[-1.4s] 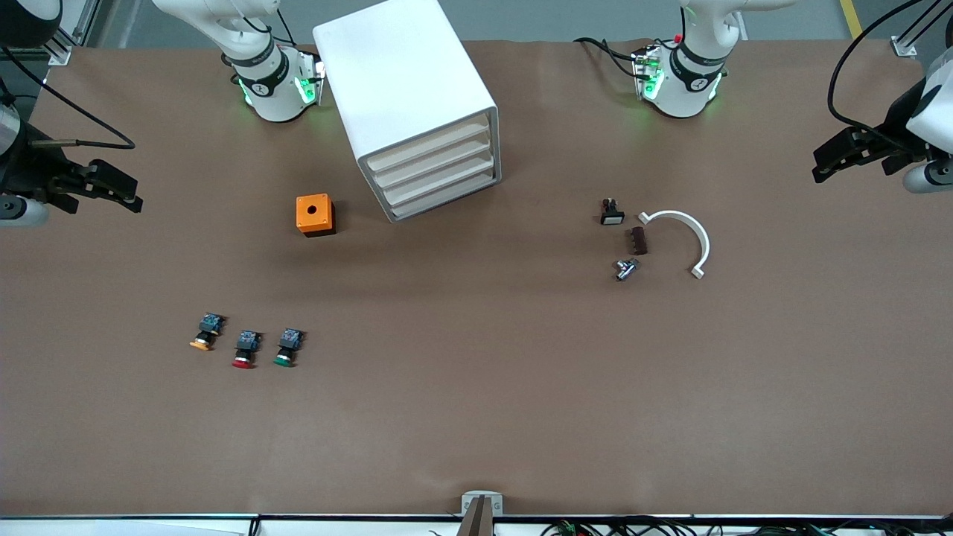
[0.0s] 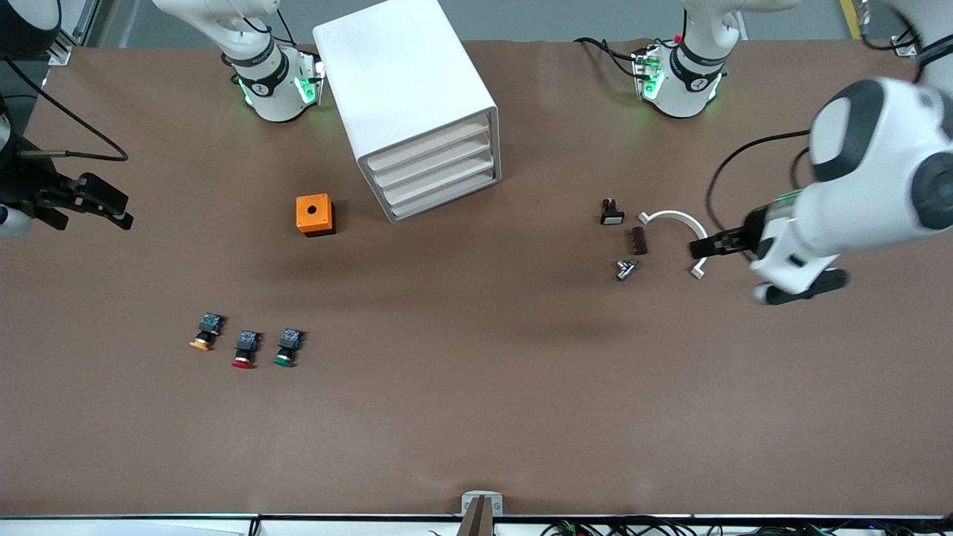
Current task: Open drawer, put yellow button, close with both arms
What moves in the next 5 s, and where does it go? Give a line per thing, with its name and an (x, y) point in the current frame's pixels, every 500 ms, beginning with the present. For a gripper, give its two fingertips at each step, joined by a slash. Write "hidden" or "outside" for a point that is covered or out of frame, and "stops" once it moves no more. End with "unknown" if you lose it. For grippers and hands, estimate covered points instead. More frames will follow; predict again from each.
yellow push button: (207, 332) (207, 332) (207, 332) (207, 332) (207, 332) (207, 332) (208, 335) (209, 337) (213, 341) (238, 314) (296, 266)
white drawer: (412, 103) (412, 103) (412, 103) (412, 103) (412, 103) (413, 104) (417, 113) (425, 131) (446, 177) stops
robot's left gripper: (693, 251)/(740, 239) (592, 260)/(628, 230) (525, 244)/(546, 204) (479, 210)/(481, 168) (456, 187)/(448, 156) (441, 165)/(433, 142) (433, 149)/(431, 144) (454, 191)/(453, 186) (473, 235)/(472, 230) (485, 261)/(478, 237) (549, 319)/(538, 276)
robot's right gripper: (69, 225)/(129, 225) (90, 261)/(145, 262) (127, 305)/(174, 308) (159, 324)/(200, 327) (165, 322)/(203, 327) (186, 318)/(221, 322) (204, 317)/(226, 320) (208, 325)/(224, 326) (214, 327)/(232, 328) (244, 295)/(263, 300) (307, 247)/(325, 257)

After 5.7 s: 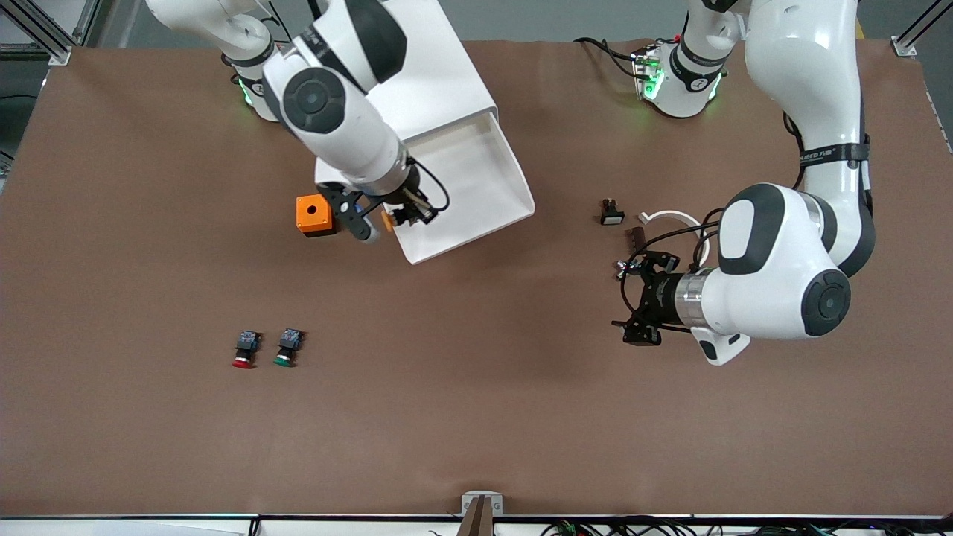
yellow push button: (399, 216) (454, 216) (456, 228) (457, 229) (449, 215) (431, 181) (424, 154) stops
white drawer: (448, 182) (448, 182) (448, 182) (448, 182) (441, 168) (425, 133) (415, 108) stops
robot's left gripper: (616, 322)/(628, 274) (619, 305)/(657, 277) (567, 289)/(611, 273) (514, 267)/(558, 257) (470, 235)/(511, 221) (440, 199)/(480, 184) (431, 175)/(469, 159) (433, 173)/(471, 157) (511, 259)/(550, 235) (661, 288)/(709, 264) (786, 247)/(848, 237)
robot's right gripper: (419, 199)/(432, 214) (469, 203)/(479, 218) (463, 212)/(476, 236) (385, 238)/(411, 276) (268, 258)/(306, 285) (138, 239)/(185, 253) (71, 223)/(128, 229) (68, 216)/(128, 219) (60, 219)/(120, 223) stops

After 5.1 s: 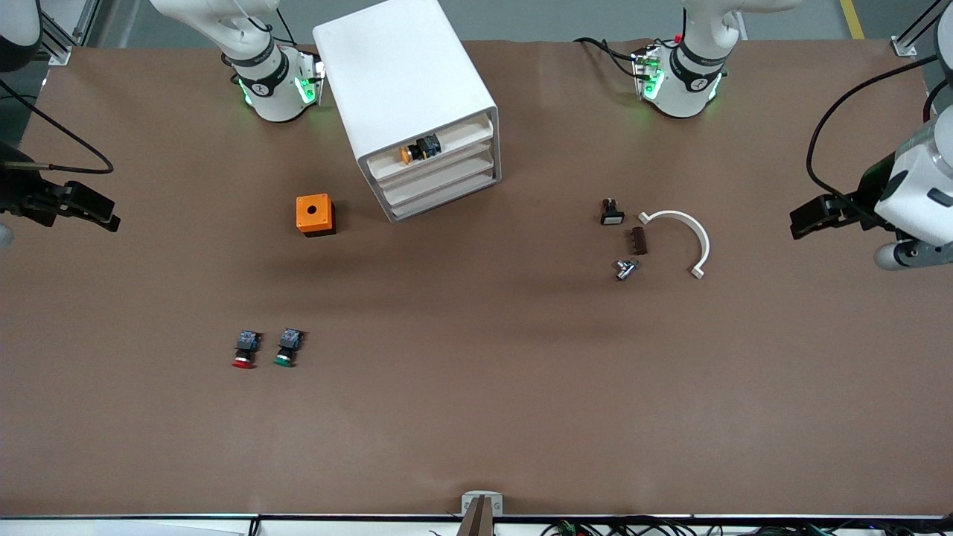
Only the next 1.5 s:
robot's left gripper: (794, 235)/(857, 227) (800, 191)/(864, 185) (802, 177)/(865, 172) (802, 176)/(866, 171)

